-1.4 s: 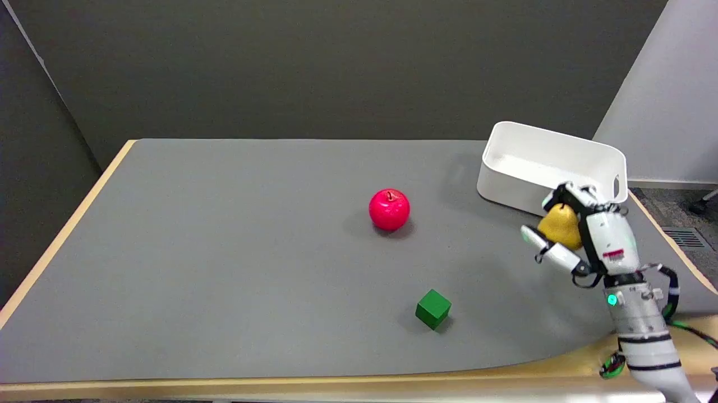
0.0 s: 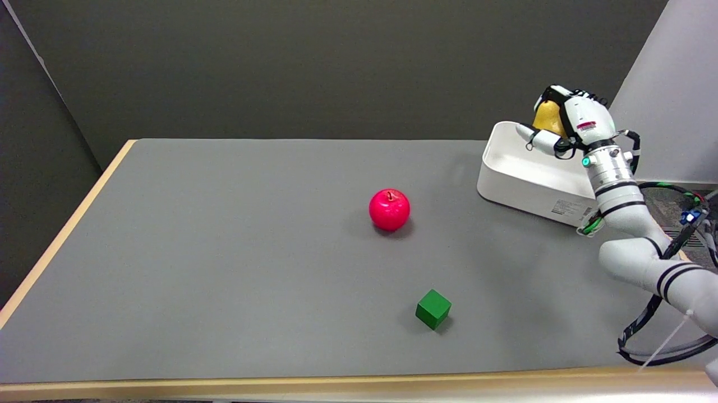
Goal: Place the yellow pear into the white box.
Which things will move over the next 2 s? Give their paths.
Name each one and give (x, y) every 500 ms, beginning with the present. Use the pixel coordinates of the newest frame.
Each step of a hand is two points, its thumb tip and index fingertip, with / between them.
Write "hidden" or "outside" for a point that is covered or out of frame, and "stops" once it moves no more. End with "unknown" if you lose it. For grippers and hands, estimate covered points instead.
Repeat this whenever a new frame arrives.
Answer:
yellow pear: (550, 120) (561, 143) (571, 165) (582, 188) (582, 188)
white five-fingered robot hand: (518, 128)/(536, 106) (524, 135)/(541, 109) (529, 142)/(545, 112) (534, 149)/(550, 115) (559, 140)/(579, 97)

